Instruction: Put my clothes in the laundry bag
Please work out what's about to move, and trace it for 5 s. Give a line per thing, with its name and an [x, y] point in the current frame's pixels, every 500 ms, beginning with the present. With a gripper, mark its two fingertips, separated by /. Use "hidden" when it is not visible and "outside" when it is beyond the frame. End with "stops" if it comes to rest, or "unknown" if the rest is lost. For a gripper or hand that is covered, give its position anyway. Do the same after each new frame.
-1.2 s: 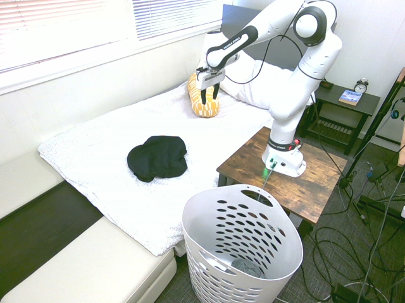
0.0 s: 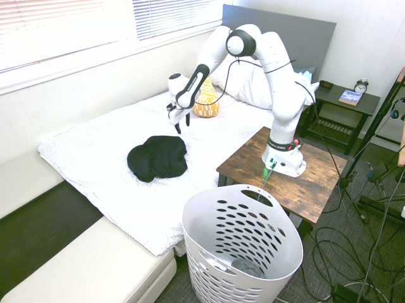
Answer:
black shirt: [158, 158] [158, 159] [158, 159] [158, 159] [158, 159] [157, 157] [157, 152] [168, 143] [182, 136] [207, 143] [236, 170]
robot gripper: [180, 134]/[188, 126] [177, 143]/[185, 136] [174, 152]/[183, 146] [174, 151]/[180, 148] [174, 148]/[177, 147] [169, 138]/[172, 137] [161, 118]/[163, 116] [168, 93]/[170, 92] [185, 77]/[187, 76] [220, 85]/[222, 87] [247, 114]/[249, 116]

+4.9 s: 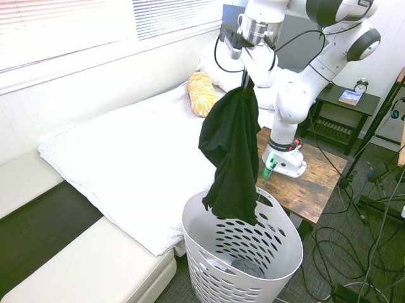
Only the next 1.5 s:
black shirt: [234, 154] [242, 206] [240, 235] [240, 267]
robot gripper: [244, 93]/[247, 95] [252, 162]/[254, 164] [247, 182]/[250, 187] [241, 178]/[248, 190]

